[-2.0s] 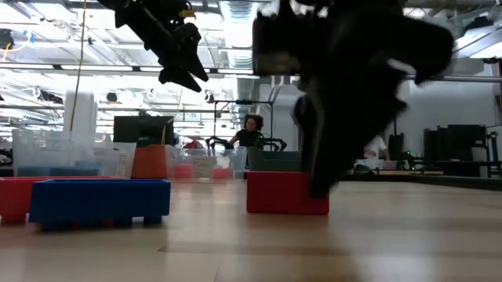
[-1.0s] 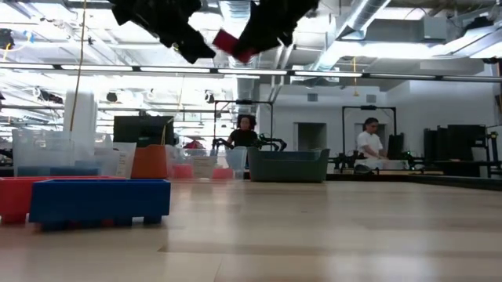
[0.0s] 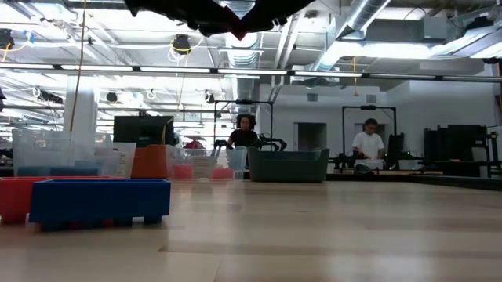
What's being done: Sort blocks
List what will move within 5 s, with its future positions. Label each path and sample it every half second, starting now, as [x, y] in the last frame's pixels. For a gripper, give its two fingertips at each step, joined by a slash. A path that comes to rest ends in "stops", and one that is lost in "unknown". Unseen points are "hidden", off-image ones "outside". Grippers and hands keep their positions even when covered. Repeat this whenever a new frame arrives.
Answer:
small red block: [237, 23] [224, 41] [212, 58] [190, 81] [145, 116] hidden hidden hidden hidden hidden hidden
robot's left gripper: [240, 30]/[237, 23] [242, 25]/[241, 24] [240, 29]/[240, 26] [191, 85]/[195, 82] [132, 125]/[139, 125] [145, 131]/[153, 129] [200, 98]/[202, 93] [221, 66]/[222, 59] [221, 57]/[222, 49] [218, 58]/[218, 50] [217, 59]/[217, 50]
robot's right gripper: [235, 30]/[236, 31] [239, 29]/[241, 31] [240, 27]/[247, 35] [255, 53]/[266, 58] [265, 64]/[276, 72] [275, 66]/[284, 75] [302, 89]/[319, 97] [472, 111]/[487, 117] outside outside outside

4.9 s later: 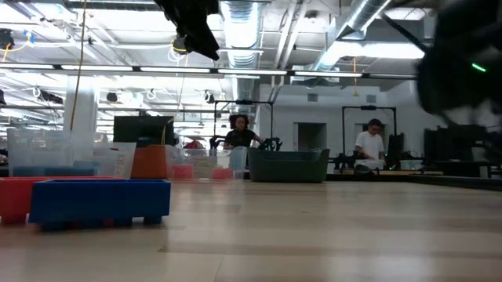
blue block: hidden hidden hidden hidden hidden hidden [500, 191] [442, 150] [347, 82] [251, 14] [243, 7]
robot's left gripper: [217, 59]/[217, 50] [219, 58]/[218, 50] [218, 58]/[218, 50] [221, 57]/[220, 49] [220, 57]/[220, 49] [220, 58]/[220, 49] [219, 59]/[220, 51] [218, 58]/[219, 49] [221, 81]/[219, 70] [255, 43]/[254, 29] [263, 21]/[263, 8]
robot's right gripper: outside [448, 153]/[458, 149] [462, 167]/[500, 164] outside outside outside outside [452, 173]/[439, 173] [263, 62]/[266, 66] outside/[253, 6] outside

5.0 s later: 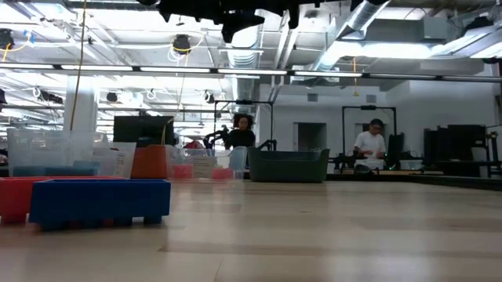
blue block: [243, 7] hidden [93, 111] [83, 152] [78, 169] stops
robot's left gripper: [263, 21]/[263, 8] [231, 23]/[231, 13] [89, 98]/[92, 94] [81, 123]/[84, 120] [174, 83]/[177, 77] [181, 70]/[182, 63] [186, 67]/[187, 59] [186, 67]/[187, 59] [186, 67]/[187, 59] [185, 67]/[187, 60] [188, 64]/[188, 53]
robot's right gripper: outside outside/[262, 12] [270, 48]/[278, 65] [315, 58]/[316, 82] [313, 45]/[296, 79] outside/[485, 124] outside outside outside outside outside

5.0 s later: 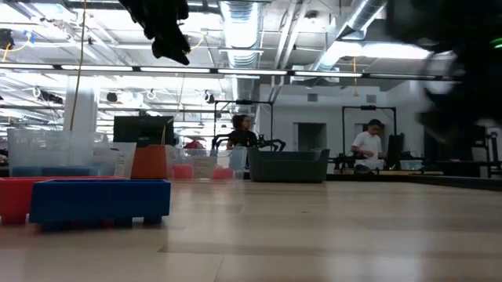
blue block: hidden [303, 88] [259, 26] [234, 11] [226, 6] [146, 59] [73, 124] [50, 160] stops
robot's left gripper: [188, 64]/[188, 53] [203, 70]/[202, 55] [226, 50]/[222, 28] [243, 29]/[239, 6] [242, 26]/[241, 15] [128, 77]/[131, 69] [49, 135]/[54, 133] [64, 119]/[64, 111] [84, 59]/[81, 35] [76, 97]/[83, 75] [60, 121]/[51, 97]
robot's right gripper: outside [323, 108]/[329, 114] [256, 10]/[258, 18] outside/[232, 5] [232, 1]/[236, 17] [258, 24]/[264, 42] [254, 19]/[260, 36] [259, 25]/[267, 46] [288, 49]/[294, 66] [288, 44]/[291, 60] [289, 43]/[291, 59]

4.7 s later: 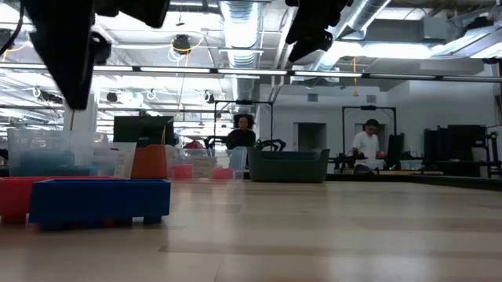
long red block: [56, 200] [58, 198] [59, 197] [63, 195] [71, 192] [168, 125] [190, 129] [191, 157] [185, 168] stops
robot's left gripper: [81, 104]/[76, 79] [57, 140]/[48, 120] [48, 185]/[39, 177] [76, 197]/[71, 199] [88, 200]/[88, 200] [183, 112]/[192, 107] [187, 130]/[195, 128] [191, 131]/[206, 125] [141, 73]/[137, 50] outside outside
robot's right gripper: [288, 44]/[291, 60] [289, 43]/[291, 59] [289, 43]/[291, 59] [289, 43]/[291, 59] [289, 42]/[291, 58] [274, 26]/[278, 45] outside/[254, 20] [259, 4]/[264, 28] [273, 24]/[276, 43] [270, 30]/[274, 47] [274, 35]/[278, 51]

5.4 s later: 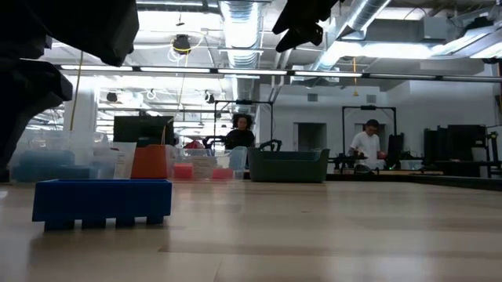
black block: hidden hidden [121, 106] [163, 104] [234, 102] [276, 100] hidden hidden hidden hidden hidden
robot's left gripper: outside outside [65, 133]/[47, 136] [199, 105]/[197, 108] [254, 104]/[257, 104] [280, 121]/[285, 121] [267, 130]/[276, 130] [279, 97]/[288, 94] [235, 54]/[238, 48] [187, 28]/[187, 19] [180, 31]/[178, 21]
robot's right gripper: [275, 34]/[278, 51] [278, 36]/[281, 53] [277, 35]/[280, 52] [300, 10]/[306, 26] [311, 18]/[321, 32] [315, 16]/[329, 32] [367, 15]/[386, 36] [449, 10]/[475, 38] outside outside outside

